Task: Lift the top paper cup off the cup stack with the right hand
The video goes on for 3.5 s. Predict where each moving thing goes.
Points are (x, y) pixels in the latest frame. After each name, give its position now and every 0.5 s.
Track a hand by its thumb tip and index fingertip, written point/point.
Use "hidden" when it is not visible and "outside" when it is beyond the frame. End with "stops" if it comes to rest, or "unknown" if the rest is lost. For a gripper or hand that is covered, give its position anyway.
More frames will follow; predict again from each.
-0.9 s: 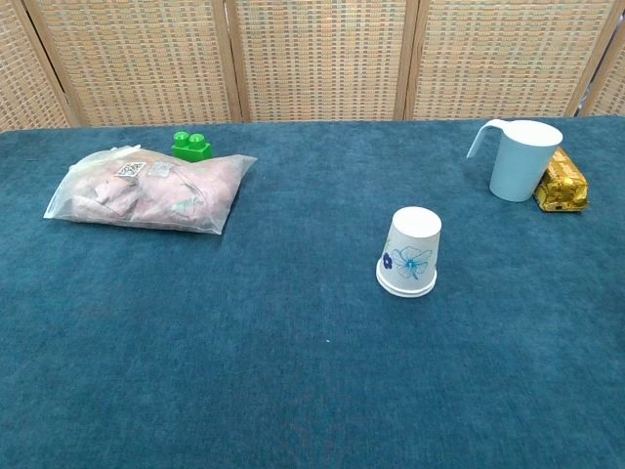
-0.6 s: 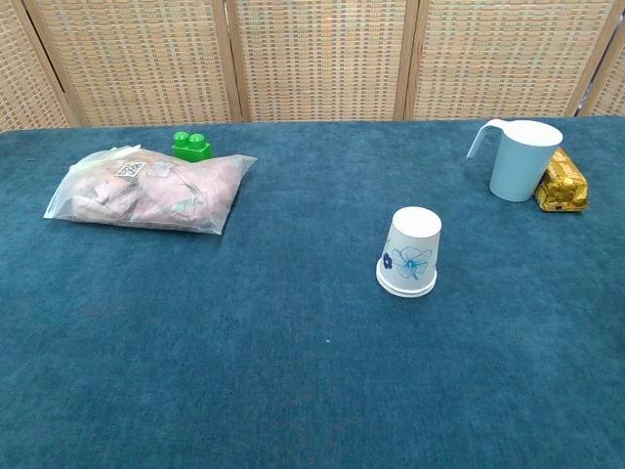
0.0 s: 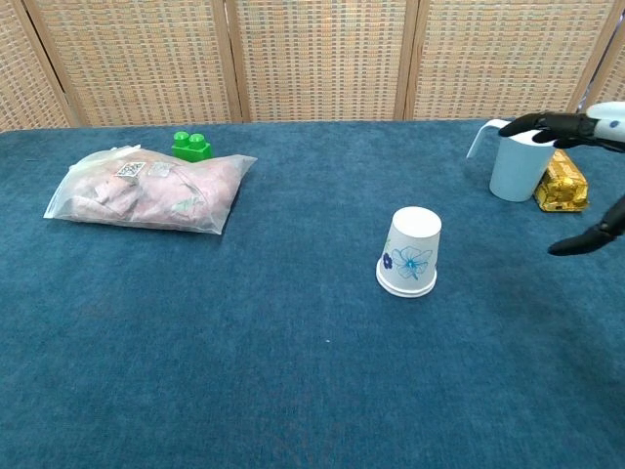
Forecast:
white paper cup with blue flower: (410, 250) (410, 250) (410, 250) (408, 250) (404, 241) (404, 202) (461, 168) (513, 229)
five-fingered robot hand: (550, 250)/(500, 134) (441, 245)/(418, 173) (418, 255)/(399, 199) (419, 248)/(406, 205) (417, 236)/(406, 198) (422, 197)/(410, 155) (484, 162)/(467, 117) (533, 224)/(516, 185)

